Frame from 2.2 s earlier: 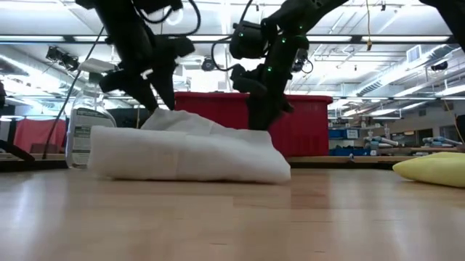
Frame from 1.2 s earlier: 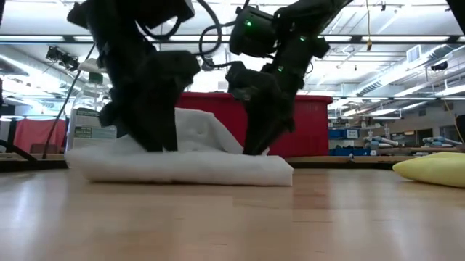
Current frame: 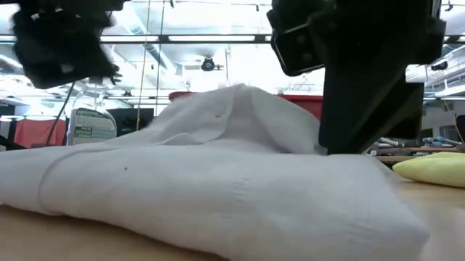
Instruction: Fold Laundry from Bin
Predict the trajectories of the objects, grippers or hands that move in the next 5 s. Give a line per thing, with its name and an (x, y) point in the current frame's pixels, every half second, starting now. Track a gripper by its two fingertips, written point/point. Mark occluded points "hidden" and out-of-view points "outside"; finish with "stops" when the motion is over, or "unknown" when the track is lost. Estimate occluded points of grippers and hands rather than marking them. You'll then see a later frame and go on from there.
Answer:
white button-up shirt: (211, 181) (196, 178) (182, 174) (160, 158) (163, 158) (156, 161) (145, 156) (153, 163) (153, 165) (149, 156) (138, 134)
robot's left gripper: (116, 75)/(113, 29) outside outside outside (38, 167)/(43, 157) (20, 177)/(6, 184) (34, 100)/(24, 83) (139, 94)/(117, 56) (195, 138)/(171, 122) (120, 166)/(86, 162) (123, 114)/(70, 87)
robot's right gripper: (317, 127)/(326, 145) outside/(296, 6) (243, 128)/(249, 132) (253, 136)/(255, 138) (292, 164)/(292, 164) (267, 108)/(268, 110) (292, 123)/(292, 125) (366, 125)/(342, 135) (321, 155)/(318, 163) (305, 143)/(306, 145) (223, 83)/(225, 85)

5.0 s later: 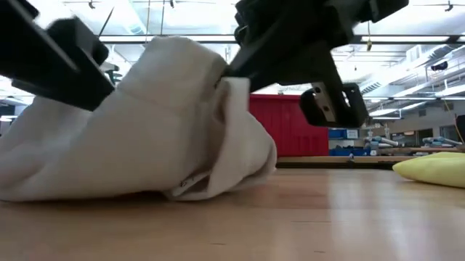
white button-up shirt: (138, 134) (135, 128) (129, 117) (125, 107) (119, 103) (125, 97) (134, 98) (150, 154) (158, 182) (165, 186) (173, 188)
robot's left gripper: (123, 114)/(70, 87) (155, 107)/(144, 93) (102, 56)/(102, 56) (142, 12)/(142, 12) (148, 13)/(148, 13) outside outside outside (70, 52)/(65, 37) outside (90, 57)/(90, 35)
robot's right gripper: (223, 83)/(225, 85) (203, 73)/(204, 76) (240, 84)/(253, 113) (248, 79)/(283, 146) (194, 123)/(227, 153) (246, 131)/(246, 132) (275, 90)/(275, 90) (369, 120)/(364, 125) (247, 49)/(265, 72) (180, 10)/(204, 38) (147, 2)/(168, 31)

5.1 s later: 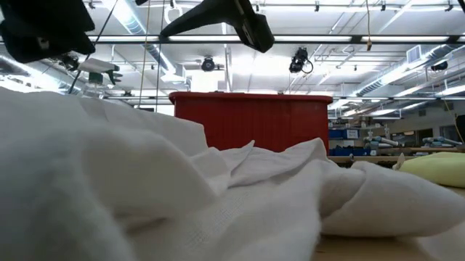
white button-up shirt: (174, 188) (174, 188) (174, 188) (176, 188) (174, 180) (166, 167) (163, 167) (164, 169) (165, 174) (167, 179) (167, 181)
robot's left gripper: (94, 53)/(94, 32) (87, 105)/(86, 91) (84, 120)/(85, 108) (26, 165)/(31, 158) (17, 163)/(33, 148) (93, 84)/(99, 62) (104, 27)/(100, 0) (138, 44)/(137, 20) (74, 119)/(70, 107) (79, 127)/(79, 109) (95, 102)/(86, 87)
robot's right gripper: (145, 1)/(167, 30) (148, 21)/(168, 47) (147, 20)/(163, 47) (210, 110)/(226, 124) (284, 194)/(293, 198) (239, 125)/(246, 131) (202, 44)/(212, 60) (164, 64)/(177, 85) (159, 161)/(172, 171) (263, 123)/(270, 127) (200, 74)/(209, 84)

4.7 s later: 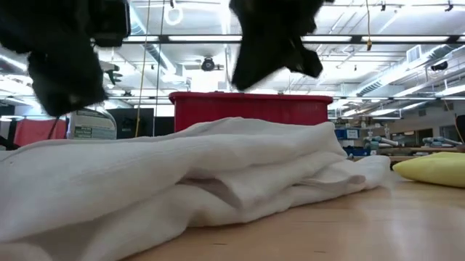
white button-up shirt: (167, 181) (173, 183) (207, 185) (236, 185) (238, 185) (247, 185) (243, 163) (258, 134) (236, 192) (239, 192) (248, 117)
robot's left gripper: (100, 107)/(95, 85) (79, 120)/(68, 108) (43, 124)/(6, 116) (79, 131)/outside (73, 196)/outside (90, 196)/(68, 195) (97, 142)/(94, 136) (208, 72)/(205, 55) (115, 65)/(3, 3) (81, 227)/outside outside
robot's right gripper: (240, 87)/(246, 92) (212, 118)/(222, 127) (311, 121)/(317, 126) (263, 9)/(274, 69) (385, 37)/(337, 102) (337, 89)/(334, 123) outside/(444, 128) outside outside outside outside

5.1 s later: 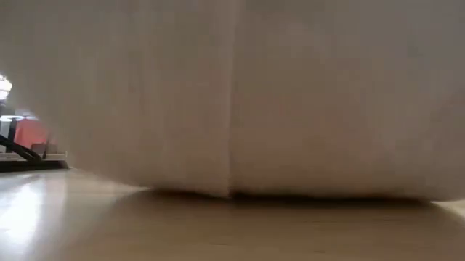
white button-up shirt: (251, 98) (267, 125) (271, 151) (273, 153) (263, 157) (262, 159) (261, 159) (261, 159) (264, 159) (261, 156) (256, 154)
robot's left gripper: outside (195, 52)/(195, 51) (212, 120)/(214, 118) (221, 101)/(226, 94) (189, 164)/(192, 160) (138, 144)/(139, 141) (113, 67)/(113, 64) (52, 134)/(55, 112) (38, 174)/(60, 132) (97, 189)/(119, 168) (103, 158)/(121, 143)
robot's right gripper: outside (332, 66)/(332, 67) (320, 146)/(321, 146) (284, 104)/(291, 109) (261, 152)/(266, 156) (204, 106)/(211, 119) (232, 99)/(241, 109) (209, 84)/(225, 108) (268, 116)/(286, 135) (283, 89)/(306, 120) (284, 128)/(305, 142)

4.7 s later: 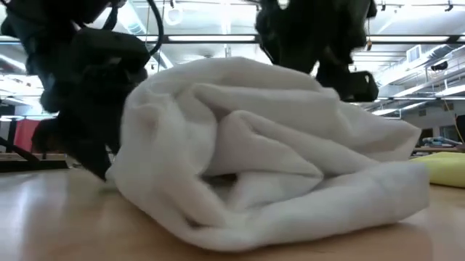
white button-up shirt: (258, 154) (254, 154) (235, 155) (216, 154) (207, 150) (198, 146) (201, 141) (216, 138) (230, 138) stops
robot's left gripper: (108, 184)/(127, 166) (101, 147)/(119, 127) (101, 179)/(121, 164) (107, 185)/(128, 173) (105, 185)/(125, 172) (117, 193)/(128, 181) (119, 188)/(119, 188) (104, 188)/(104, 187) (92, 171)/(95, 166) (98, 186)/(118, 155) (108, 187)/(122, 164)
robot's right gripper: (279, 85)/(303, 116) (273, 134)/(293, 148) (233, 150)/(256, 172) (217, 155)/(229, 172) (225, 150)/(227, 153) (234, 161)/(237, 164) (234, 162)/(237, 165) (237, 136)/(260, 156) (288, 101)/(316, 124) (266, 119)/(303, 148) (269, 132)/(308, 166)

